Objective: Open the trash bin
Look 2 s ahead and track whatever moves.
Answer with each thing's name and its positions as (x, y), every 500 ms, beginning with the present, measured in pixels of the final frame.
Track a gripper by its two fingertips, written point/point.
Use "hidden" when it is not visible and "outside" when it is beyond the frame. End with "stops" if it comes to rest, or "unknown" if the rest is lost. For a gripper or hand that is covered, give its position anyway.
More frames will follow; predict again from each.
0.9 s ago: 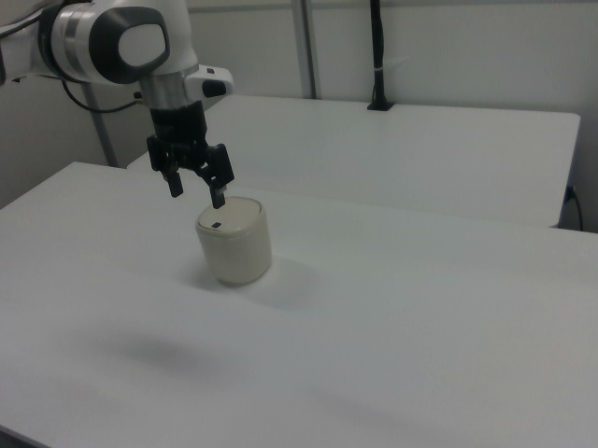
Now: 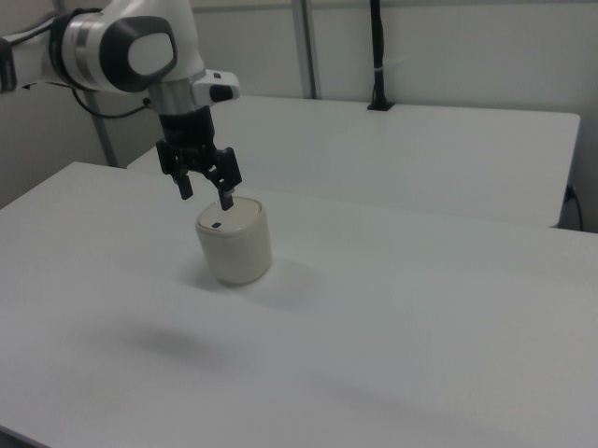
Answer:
cream trash bin lid: (230, 214) (230, 214) (231, 208) (234, 193) (237, 179)
gripper: (228, 207)/(192, 198) (232, 214)/(223, 213) (229, 219)/(228, 219) (227, 220)/(227, 220) (219, 207)/(210, 206)

